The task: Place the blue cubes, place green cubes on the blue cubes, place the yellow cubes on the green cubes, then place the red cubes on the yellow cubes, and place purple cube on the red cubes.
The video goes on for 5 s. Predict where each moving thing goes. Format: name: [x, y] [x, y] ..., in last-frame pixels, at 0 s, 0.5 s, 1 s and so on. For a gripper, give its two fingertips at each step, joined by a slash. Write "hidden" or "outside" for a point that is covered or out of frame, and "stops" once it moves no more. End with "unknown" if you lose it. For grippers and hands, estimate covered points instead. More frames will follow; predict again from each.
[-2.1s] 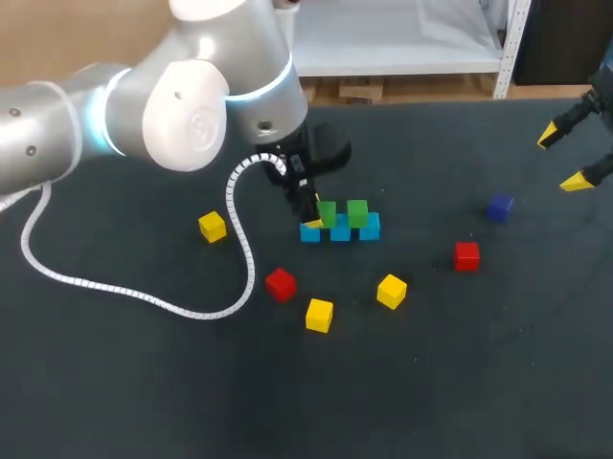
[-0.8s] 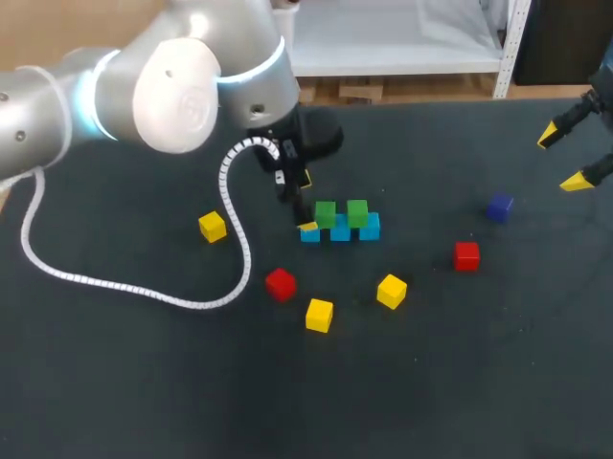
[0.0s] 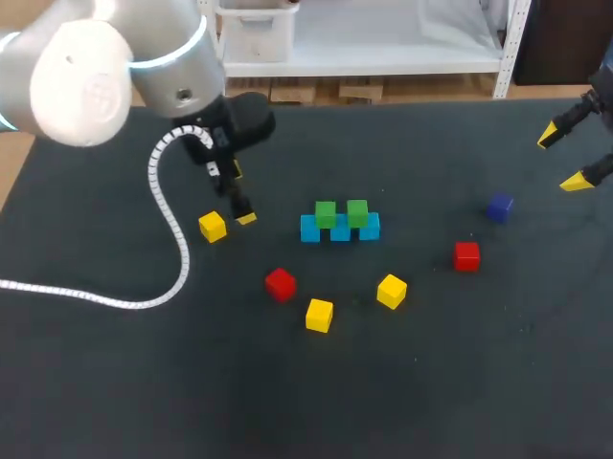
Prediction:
robot's left gripper: [233, 178]/[247, 218] [189, 180]/[213, 217] [193, 190]/[215, 227] [175, 197]/[173, 242] [147, 195]/[137, 241] [156, 198]/[137, 247] [230, 213]/[209, 264] [294, 235]/[277, 286] [316, 272]/[301, 324] [319, 285]/[306, 337] [319, 293]/[310, 332]

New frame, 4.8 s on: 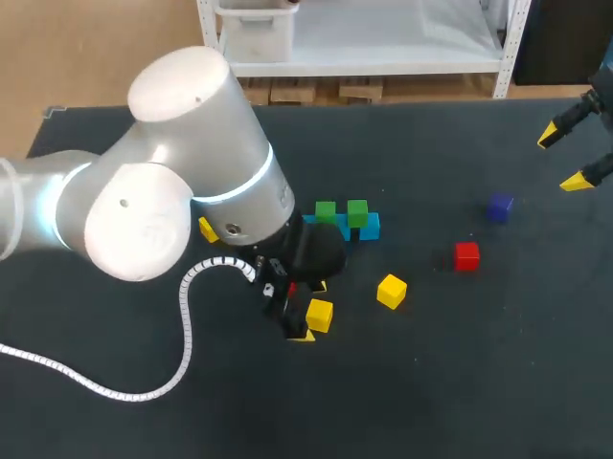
yellow cube: [319, 316] [321, 308] [314, 260] [311, 217] [325, 200] [340, 196] stops
robot's left gripper: [320, 290]/[308, 337] [318, 298]/[315, 315] [305, 243]/[305, 261] [306, 203]/[306, 221] [321, 189]/[321, 205] [340, 186]/[340, 201] stops

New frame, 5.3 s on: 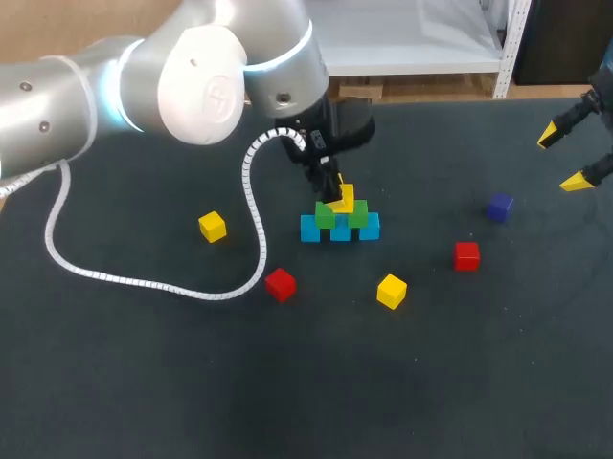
robot's left gripper: [338, 190]/[339, 204] [338, 188]/[339, 206] [337, 187]/[339, 207] [338, 187]/[339, 204] [329, 168]/[332, 209] [261, 166]/[255, 209] [198, 191]/[165, 232] [213, 205]/[169, 239] [223, 203]/[179, 234] [232, 208]/[192, 236] [221, 220]/[205, 231]

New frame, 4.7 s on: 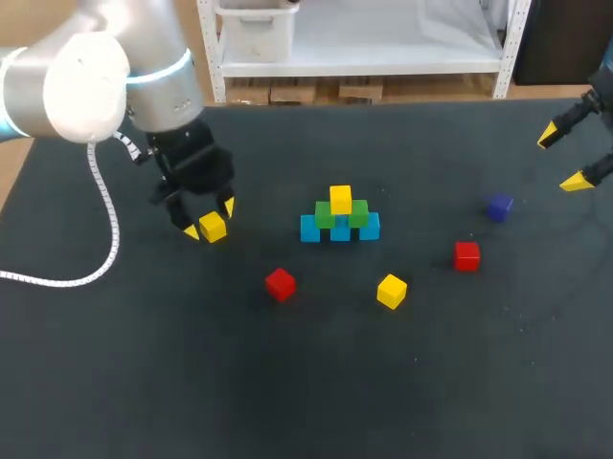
yellow cube: [213, 227] [211, 226] [233, 199] [256, 179] [279, 183] [303, 187] [314, 189] [317, 191] [317, 193] [316, 196] [316, 198]
robot's left gripper: [228, 214]/[197, 235] [218, 218]/[204, 228] [222, 184]/[214, 197] [257, 172]/[254, 187] [290, 172]/[289, 187] [309, 177]/[308, 192] [315, 180]/[314, 194] [317, 182]/[316, 196] [318, 183]/[318, 197] stops

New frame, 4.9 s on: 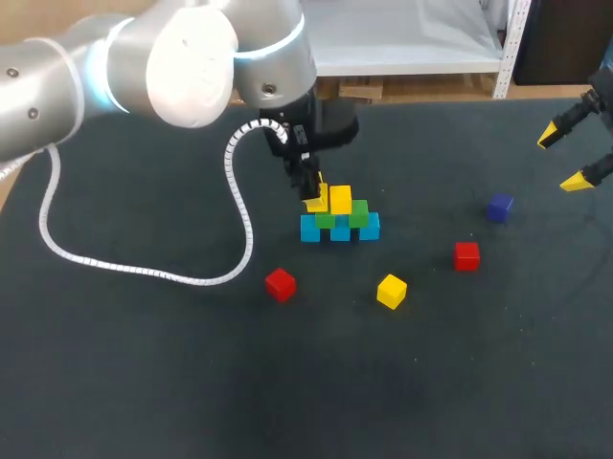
robot's left gripper: [317, 188]/[316, 202] [316, 189]/[316, 203] [318, 189]/[317, 203] [318, 189]/[317, 203] [318, 189]/[317, 203] [318, 189]/[317, 203] [318, 189]/[318, 203] [319, 187]/[318, 205] [314, 166]/[310, 206] [278, 174]/[276, 200] [286, 195]/[286, 195]

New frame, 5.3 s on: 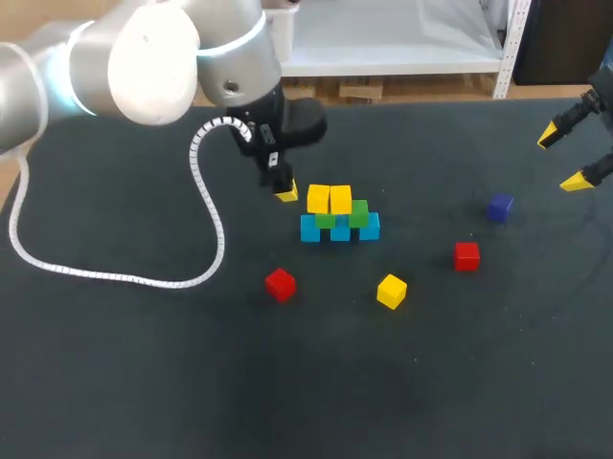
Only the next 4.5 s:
robot's left gripper: [291, 197]/[291, 197] [303, 200]/[303, 200] [299, 201]/[299, 201] [300, 191]/[300, 191] [303, 194]/[302, 194] [289, 184]/[289, 184] [233, 166]/[227, 192] [178, 171]/[168, 214] [166, 166]/[154, 212] [166, 166]/[154, 212]
robot's right gripper: [562, 186]/[542, 146] [562, 186]/[542, 146] [562, 186]/[542, 146] [562, 186]/[542, 146] [562, 186]/[542, 146] [562, 186]/[542, 146] [562, 186]/[542, 146] [562, 186]/[542, 146] [562, 191]/[535, 150] [531, 239]/[483, 200]

